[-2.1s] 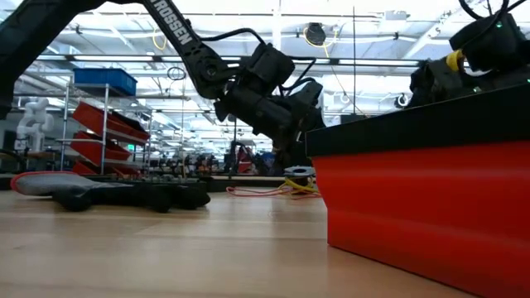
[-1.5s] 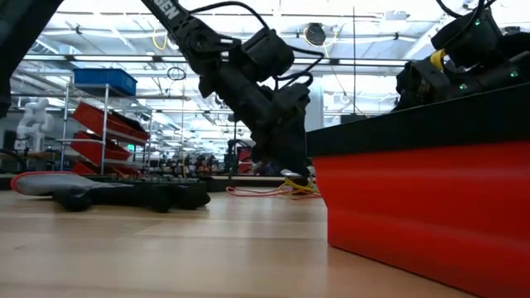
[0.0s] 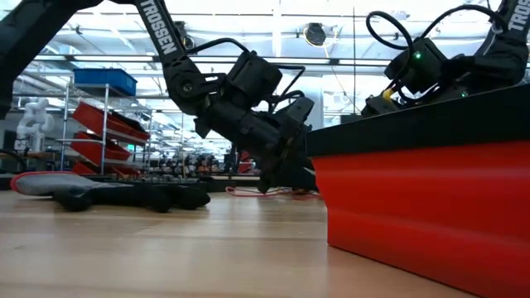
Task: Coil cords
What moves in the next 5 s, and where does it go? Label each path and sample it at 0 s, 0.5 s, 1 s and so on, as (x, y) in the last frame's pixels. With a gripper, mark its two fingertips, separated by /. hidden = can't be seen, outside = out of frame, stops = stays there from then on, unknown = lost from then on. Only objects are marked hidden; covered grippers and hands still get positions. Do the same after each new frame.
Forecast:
black wire spool: (310, 174) hidden hidden hidden (298, 172) (298, 172) (298, 172) (298, 173) hidden hidden hidden
robot's left gripper: (326, 191)/(336, 179) (323, 197)/(333, 186) (323, 199)/(333, 189) (326, 195)/(336, 188) (319, 162)/(325, 151) (314, 171)/(322, 162) (308, 173)/(317, 162) (302, 180)/(315, 163) (325, 183)/(337, 162) (329, 180)/(336, 166) (341, 164)/(341, 164)
robot's right gripper: (347, 171)/(349, 174) (342, 163)/(342, 163) (347, 166)/(348, 170) (347, 163)/(347, 163) (353, 126)/(353, 126) (361, 149)/(361, 149) (361, 156)/(361, 156) (361, 154)/(361, 154) (363, 159)/(363, 159) (358, 165)/(358, 165) (354, 156)/(354, 156)

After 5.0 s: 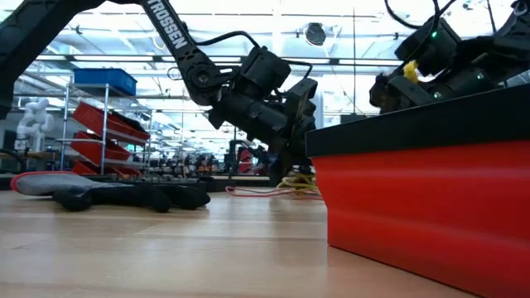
black wire spool: hidden (338, 137) (355, 64) (364, 27) (368, 12) (368, 7) hidden hidden hidden hidden hidden
red cord: (284, 192) (288, 190) (309, 170) (317, 159) (319, 154) (318, 152) (309, 154) (282, 159) (264, 165) (283, 172) (302, 179)
robot's left gripper: (341, 164)/(341, 164) (335, 136)/(335, 136) (342, 54)/(342, 54) (353, 16)/(353, 16) (353, 9)/(353, 9) outside outside outside outside outside outside
robot's right gripper: (354, 156)/(354, 156) (362, 90)/(361, 96) (367, 50)/(364, 59) (365, 28)/(363, 34) (368, 31)/(365, 37) (372, 59)/(369, 63) (380, 52)/(375, 58) (364, 53)/(360, 58) (357, 45)/(352, 51) (351, 28)/(349, 33) outside/(337, 2)

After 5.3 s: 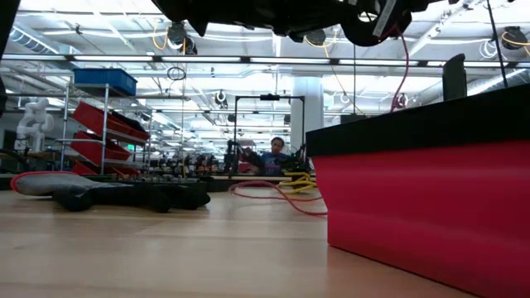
black wire spool: (367, 19) (364, 32) (362, 36) (363, 32) (363, 29) (363, 28) (366, 20) (372, 7) (373, 3) (371, 5) (370, 6)
red cord: (313, 184) (313, 185) (313, 185) (313, 185) (313, 185) (314, 184) (322, 178) (333, 172) stops
robot's left gripper: (354, 13)/(354, 13) (353, 18)/(353, 18) (348, 35)/(348, 35) (350, 28)/(350, 28) (352, 23)/(352, 23) (353, 20)/(353, 20) (347, 20)/(350, 16) (326, 20)/(336, 3) (366, 86)/(381, 66) (389, 107)/(404, 88) (384, 111)/(394, 102)
robot's right gripper: outside/(348, 3) (350, 18)/(349, 22) outside/(356, 6) (361, 11)/(359, 17) (360, 14)/(359, 15) (353, 19)/(353, 19) (353, 19)/(353, 19) outside outside outside outside

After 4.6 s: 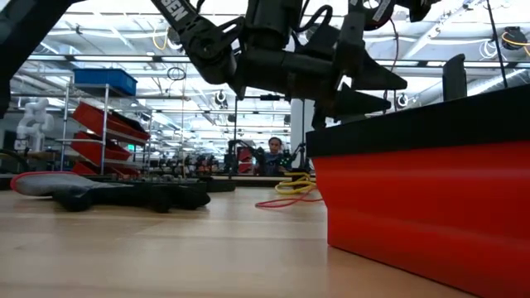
red cord: (335, 170) (335, 170) (315, 157) (280, 149) (248, 153) (290, 157) (357, 152) (364, 144) (364, 144) (361, 144) (353, 145)
robot's left gripper: (391, 103)/(405, 85) (389, 108)/(392, 105) (338, 142)/(339, 142) (240, 140)/(240, 140) (193, 149)/(193, 149) (165, 151)/(151, 154) (312, 23)/(322, 17) (365, 45)/(381, 35) (388, 46)/(405, 33) (398, 43)/(413, 29) (391, 62)/(399, 57)

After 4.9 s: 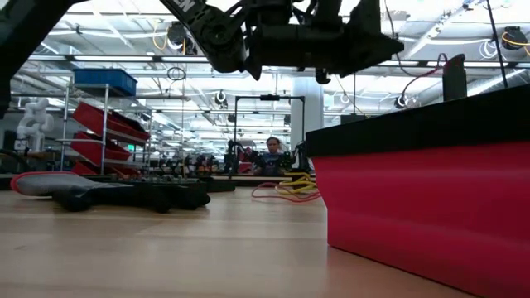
black wire spool: hidden hidden (369, 9) (375, 24) (377, 47) (362, 77) (342, 75) (333, 52) (328, 33) (340, 31) (349, 36)
red cord: (356, 144) (341, 147) (321, 147) (300, 146) (292, 144) (298, 145) (299, 142) (305, 148) (309, 153) (304, 155) (301, 156)
robot's left gripper: (391, 53)/(403, 45) (376, 87)/(376, 87) (343, 75)/(343, 75) (305, 63)/(305, 63) (297, 53)/(297, 53) (308, 32)/(308, 32) (321, 9)/(321, 9) (343, 41)/(343, 41) (351, 44)/(351, 44) (328, 77)/(328, 77) (315, 82)/(315, 82)
robot's right gripper: outside outside outside (371, 16)/(371, 16) (371, 35)/(371, 35) (358, 70)/(358, 70) (337, 64)/(337, 64) (324, 44)/(324, 44) (325, 18)/(325, 18) outside (353, 33)/(353, 33)

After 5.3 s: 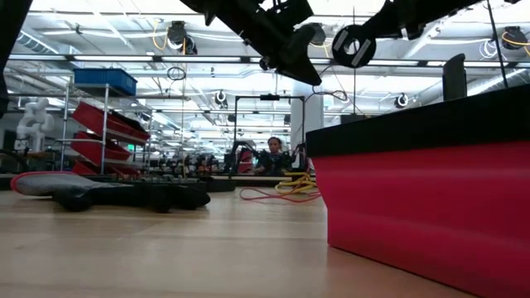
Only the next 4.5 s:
black wire spool: (354, 46) (358, 35) (358, 31) (358, 31) (358, 30) (358, 29) (359, 28) (360, 26) (362, 24) (360, 20)
red cord: (301, 156) (319, 168) (319, 170) (320, 169) (320, 169) (319, 170) (309, 170) (287, 167) (265, 152) (238, 131)
robot's left gripper: (316, 83)/(319, 83) (329, 78)/(338, 73) (361, 112)/(377, 108) (357, 121)/(376, 120) (364, 113)/(376, 111) (369, 119)/(376, 118) (364, 155)/(365, 155) (321, 194)/(321, 194) (266, 122)/(266, 122) (203, 27)/(202, 26)
robot's right gripper: (355, 35)/(355, 35) (361, 22)/(361, 22) (360, 20)/(360, 20) (360, 19)/(360, 19) (360, 19)/(360, 19) (359, 18)/(359, 18) (360, 18)/(360, 18) (364, 14)/(364, 14) (364, 14)/(364, 14) (363, 10)/(363, 10)

